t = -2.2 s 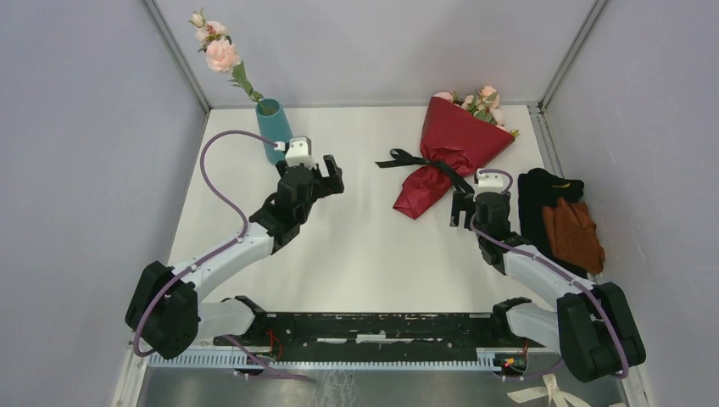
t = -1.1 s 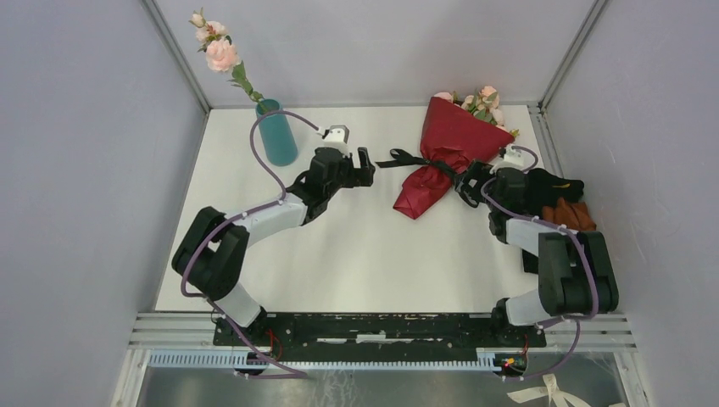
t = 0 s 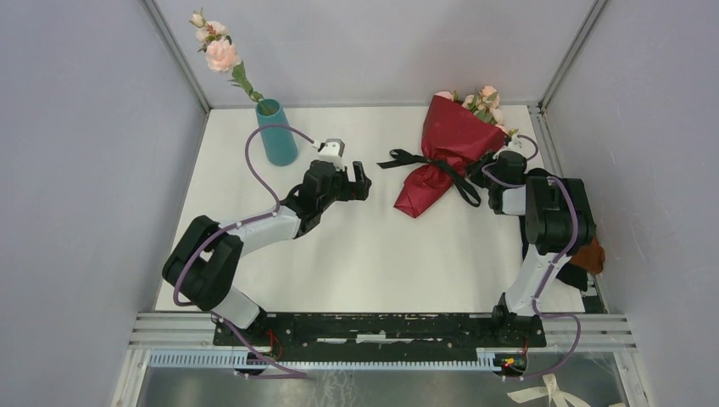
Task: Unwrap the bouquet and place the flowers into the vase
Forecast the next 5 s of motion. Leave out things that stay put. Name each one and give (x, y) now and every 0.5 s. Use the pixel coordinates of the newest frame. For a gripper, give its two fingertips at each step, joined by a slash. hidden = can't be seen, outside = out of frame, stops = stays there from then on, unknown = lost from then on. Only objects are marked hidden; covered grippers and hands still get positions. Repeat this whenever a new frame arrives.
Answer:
red-wrapped flower bouquet: (454, 145) (440, 158) (434, 178) (420, 176) (402, 169) (384, 162) stops
black ribbon: (431, 170) (418, 180) (413, 203) (407, 205) (399, 201) (392, 196) stops
robot's left gripper: (343, 180)/(370, 181) (343, 180)/(370, 182) (345, 170)/(372, 171) (358, 180)/(383, 181) (371, 225)/(395, 229) (386, 234)/(412, 241) (349, 201)/(380, 201) (332, 204)/(360, 198) (332, 217)/(356, 208) (321, 213)/(349, 213) (330, 212)/(354, 220)
robot's right gripper: (467, 167)/(468, 167) (456, 177)/(456, 177) (440, 210)/(455, 212) (465, 195)/(481, 200) (456, 176)/(473, 183) (420, 164)/(438, 167) (432, 157)/(451, 160) (396, 192)/(415, 186) (382, 205)/(396, 198) (374, 210)/(390, 201) (375, 207)/(391, 197)

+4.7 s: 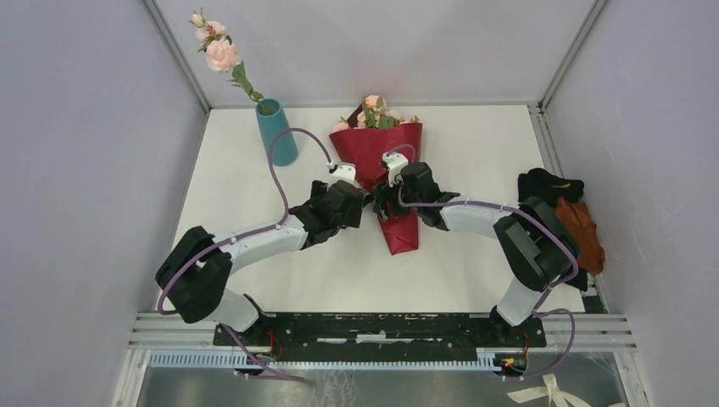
black ribbon: (392, 196) (392, 196) (392, 196) (392, 196) (392, 196) (392, 196) (392, 196) (392, 196) (389, 197) (379, 197) (369, 197)
robot's left gripper: (324, 205)/(352, 211) (330, 219)/(354, 228) (343, 219)/(354, 223) (351, 221)/(351, 221) (335, 222)/(347, 227) (331, 227)/(344, 232) (341, 223)/(349, 225) (344, 224)/(344, 224) (337, 219)/(337, 219) (315, 210)/(315, 210) (312, 205)/(312, 205)
robot's right gripper: (374, 209)/(390, 199) (375, 205)/(391, 195) (376, 204)/(392, 194) (377, 205)/(394, 195) (378, 207)/(395, 197) (378, 207)/(395, 197) (378, 206)/(395, 196) (378, 206)/(395, 196) (375, 204)/(392, 194) (362, 186)/(378, 175) (348, 188)/(362, 179)

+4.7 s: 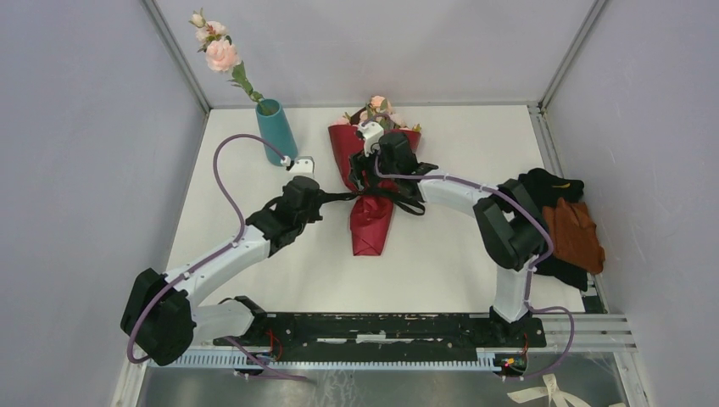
black ribbon: (373, 198) (365, 197) (358, 198) (352, 200) (350, 205) (347, 205) (346, 205) (346, 205) (347, 205) (353, 202) (370, 198)
robot's left gripper: (312, 204)/(312, 204) (310, 204)/(310, 204) (271, 182)/(271, 182) (240, 140)/(240, 140) (268, 158)/(288, 149) (324, 171)/(345, 167) (349, 162)/(367, 159) (357, 170)/(375, 167) (356, 173)/(373, 170) stops
robot's right gripper: (350, 178)/(365, 167) (359, 187)/(372, 182) (362, 187)/(374, 182) (363, 188)/(375, 183) (359, 193)/(372, 187) (369, 171)/(385, 161) (383, 200)/(399, 189) (386, 208)/(399, 199) (393, 204)/(393, 204) (408, 191)/(408, 191) (478, 161)/(478, 161)

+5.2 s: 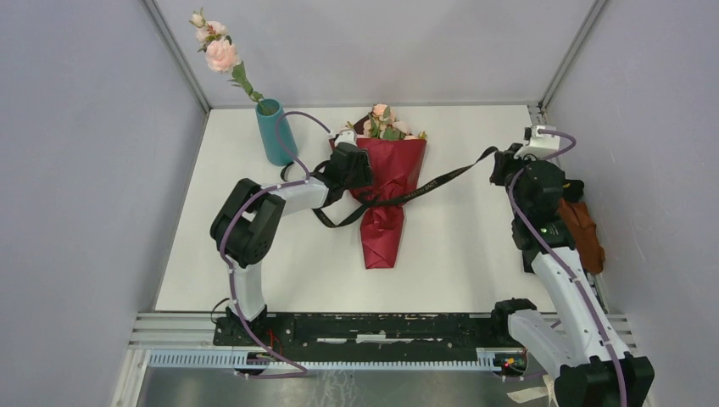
robot's left gripper: (356, 177)/(373, 175) (358, 180)/(374, 178) (363, 176)/(384, 177) (335, 194)/(359, 195) (330, 182)/(355, 181) (335, 182)/(360, 181) (354, 164)/(377, 161) (357, 180)/(379, 178) stops
robot's right gripper: (498, 152)/(498, 152) (492, 164)/(492, 164) (464, 186)/(482, 187) (400, 201)/(416, 194) (380, 196)/(394, 187) (377, 205)/(391, 195) (386, 202)/(386, 202) (390, 204)/(390, 204) (401, 189)/(402, 189) (392, 206)/(400, 201) (379, 217)/(387, 210)

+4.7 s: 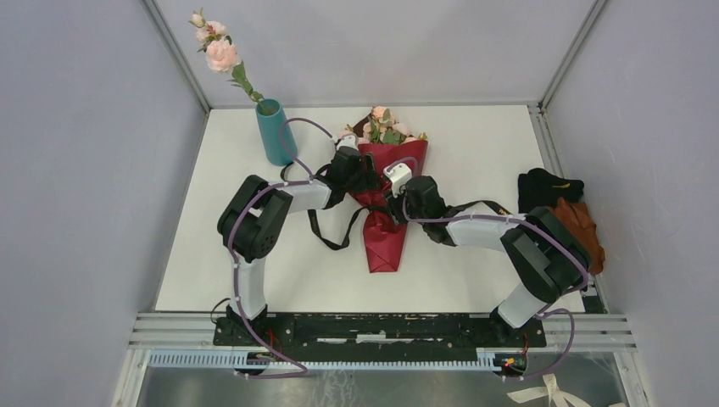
robot's right gripper: (386, 209)/(395, 202) (380, 214)/(388, 207) (384, 202)/(393, 196) (387, 201)/(396, 194) (384, 209)/(393, 202) (385, 211)/(391, 206) (389, 206)/(389, 206) (400, 198)/(401, 198) (387, 218)/(398, 208) (393, 209)/(393, 209) (404, 191)/(404, 191)

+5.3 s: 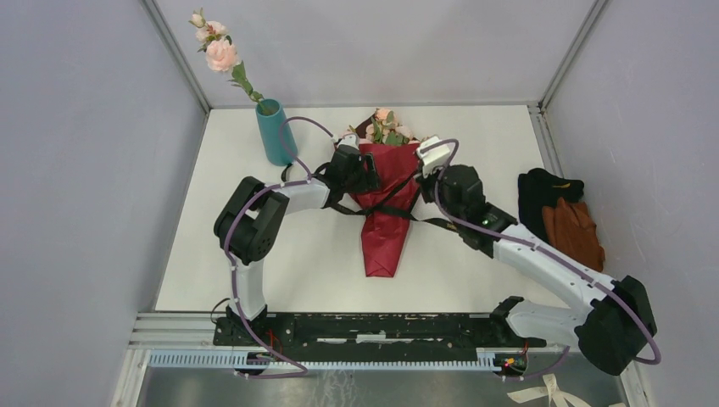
black ribbon: (384, 201) (421, 170) (416, 185) (410, 200) (412, 209) (413, 209) (414, 209) (415, 209) (421, 204) (461, 170) (478, 182)
robot's right gripper: (420, 171)/(420, 171) (485, 100)/(485, 100) (465, 126)/(465, 126) (436, 163)/(436, 163) (420, 199)/(422, 198) (411, 219)/(428, 209) (414, 217)/(430, 204) (411, 217)/(413, 215) (428, 202)/(428, 202) (471, 156)/(471, 156) (499, 139)/(507, 138)

